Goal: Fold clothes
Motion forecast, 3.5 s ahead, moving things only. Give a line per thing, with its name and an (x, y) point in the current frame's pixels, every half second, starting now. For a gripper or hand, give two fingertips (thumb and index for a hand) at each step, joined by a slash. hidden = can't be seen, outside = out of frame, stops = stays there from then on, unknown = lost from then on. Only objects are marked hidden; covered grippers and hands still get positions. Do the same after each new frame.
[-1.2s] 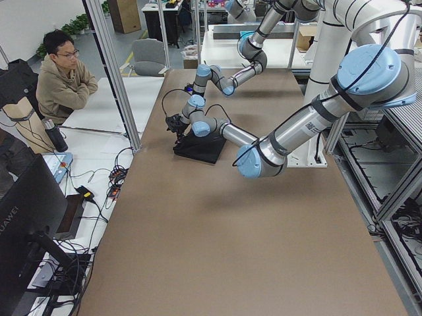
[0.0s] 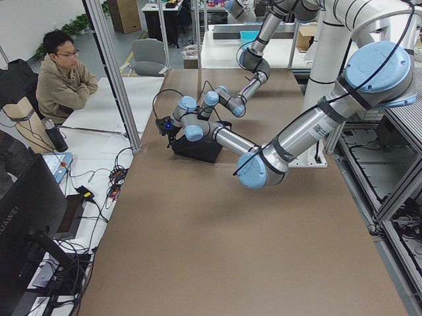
left gripper: (167, 147)/(170, 147) (167, 149)/(170, 150) (168, 170)/(171, 171) (169, 196)/(172, 197) (172, 239)/(175, 241) (178, 280)/(181, 284) (183, 290)/(187, 294) (188, 301)/(193, 305)
right gripper: (196, 134)/(198, 134) (187, 125)/(190, 126) (185, 110)/(188, 110) (185, 92)/(187, 93) (190, 73)/(192, 74) (197, 60)/(199, 60) (201, 53)/(203, 53) (205, 47)/(207, 47)
hand on the left: outside outside outside outside (60, 112)/(62, 115) (55, 120)/(57, 123) (58, 118)/(60, 122) (60, 117)/(62, 121)

